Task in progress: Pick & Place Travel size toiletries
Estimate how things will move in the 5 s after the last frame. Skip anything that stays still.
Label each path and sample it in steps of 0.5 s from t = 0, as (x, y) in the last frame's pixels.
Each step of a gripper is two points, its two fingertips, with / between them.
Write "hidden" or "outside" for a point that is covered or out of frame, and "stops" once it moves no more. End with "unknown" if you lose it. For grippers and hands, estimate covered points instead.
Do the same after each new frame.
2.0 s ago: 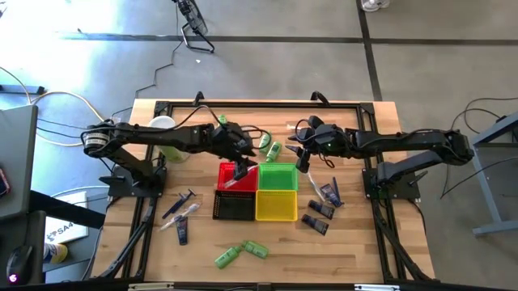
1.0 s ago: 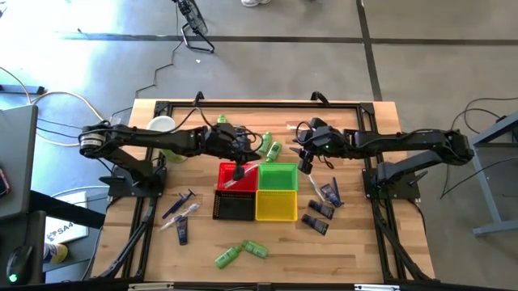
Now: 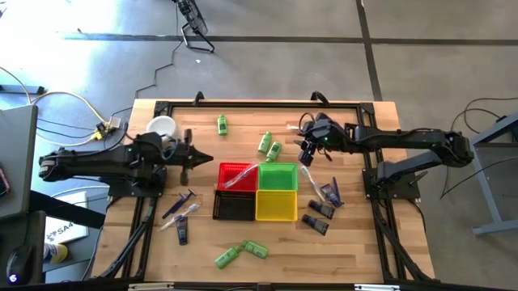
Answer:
robot's right gripper: (295, 141)/(298, 135) (295, 141)/(298, 136) (310, 160)/(314, 156) (313, 152)/(318, 148) (303, 144)/(307, 140) (303, 133)/(306, 128) (305, 128)/(308, 122) (304, 133)/(308, 122) (311, 134)/(315, 125) (313, 139)/(316, 131) (312, 138)/(314, 135)

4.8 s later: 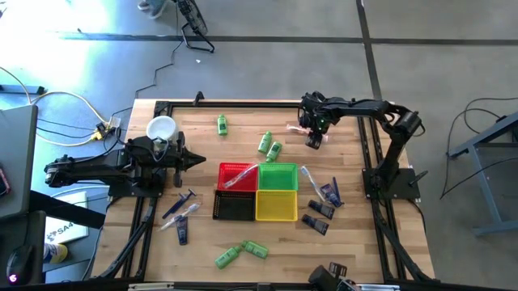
pink wrapped toothbrush: (308, 132) (308, 131) (308, 132) (309, 116) (307, 113) (303, 119) (298, 124) (288, 135) (281, 142) stops
robot's left gripper: (206, 159)/(206, 159) (206, 160)/(206, 160) (206, 160)/(206, 160) (206, 160)/(206, 160) (206, 160)/(206, 160) (206, 160)/(206, 160) (206, 160)/(206, 160) (208, 159)/(208, 159) (218, 157)/(218, 157) (229, 152)/(229, 152) (233, 151)/(233, 154)
robot's right gripper: (312, 139)/(314, 134) (313, 136)/(313, 135) (313, 136)/(313, 135) (313, 123)/(313, 123) (316, 111)/(316, 111) (317, 116)/(317, 116) (302, 130)/(302, 130) (290, 141)/(290, 141) (279, 149)/(279, 148) stops

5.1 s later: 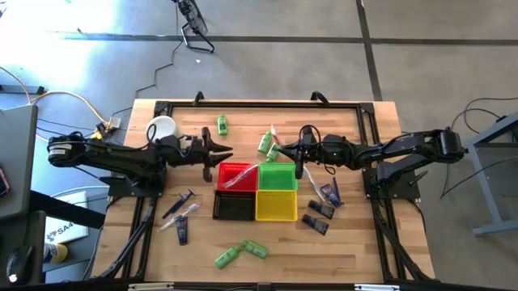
pink wrapped toothbrush: (278, 143) (278, 143) (276, 145) (273, 152) (269, 153) (269, 153) (266, 152) (263, 150) stops
robot's left gripper: (233, 149)/(234, 154) (235, 140)/(236, 152) (258, 141)/(259, 152) (264, 139)/(266, 150) (264, 139)/(266, 151) (267, 139)/(268, 150) (267, 141)/(268, 152) (267, 141)/(268, 152) (267, 142)/(268, 153) (267, 144)/(268, 151) (267, 147)/(268, 148)
robot's right gripper: (278, 148)/(278, 148) (278, 149)/(278, 148) (278, 149)/(278, 149) (273, 156)/(273, 156) (269, 155)/(269, 155) (269, 155)/(269, 155) (269, 153)/(269, 153) (262, 152)/(262, 152) stops

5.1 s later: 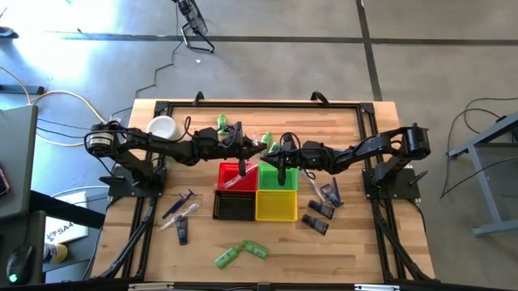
pink wrapped toothbrush: (260, 151) (259, 152) (255, 154) (239, 159) (234, 166) (237, 174) (242, 177) stops
robot's left gripper: (267, 147)/(268, 148) (268, 148)/(268, 148) (264, 148)/(264, 148) (244, 153)/(244, 154) (241, 160)/(242, 161) (242, 167)/(242, 168) (241, 165)/(243, 170) (249, 156)/(249, 160) (252, 153)/(252, 153) (245, 153)/(245, 153) (229, 154)/(229, 154)
robot's right gripper: (261, 156)/(261, 156) (260, 160)/(261, 155) (276, 164)/(278, 151) (285, 155)/(288, 143) (285, 155)/(288, 143) (285, 155)/(288, 143) (285, 155)/(288, 143) (285, 155)/(288, 143) (285, 155)/(288, 143) (285, 156)/(289, 144) (293, 163)/(298, 153)

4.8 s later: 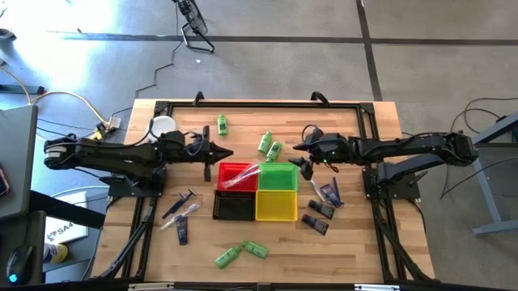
dark blue razor: (338, 191) (338, 191) (338, 191) (338, 191) (338, 191) (338, 191) (337, 189) (333, 182) (323, 172) (308, 163) (297, 160)
robot's right gripper: (289, 159)/(293, 149) (302, 168)/(309, 160) (323, 175)/(333, 170) (330, 180)/(342, 177) (330, 185)/(342, 182) (331, 186)/(341, 184) (334, 184)/(337, 184) (332, 176)/(334, 175) (325, 163)/(326, 162) (303, 157)/(304, 156) (292, 153)/(292, 151)

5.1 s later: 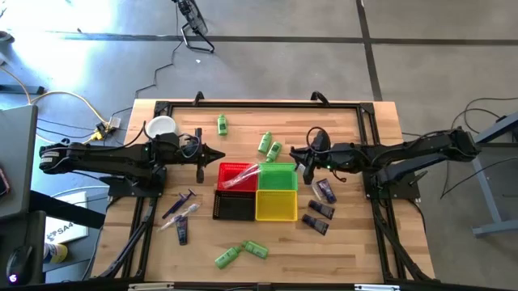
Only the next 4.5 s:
dark blue razor: (295, 159) (285, 165) (278, 169) (275, 172) (278, 179) stops
robot's right gripper: (290, 153)/(291, 152) (281, 160)/(281, 159) (275, 167)/(276, 166) (274, 169)/(277, 163) (280, 179)/(280, 175) (288, 175)/(287, 173) (291, 177)/(291, 176) (307, 181)/(308, 180) (317, 180)/(319, 179) (324, 176)/(324, 176)

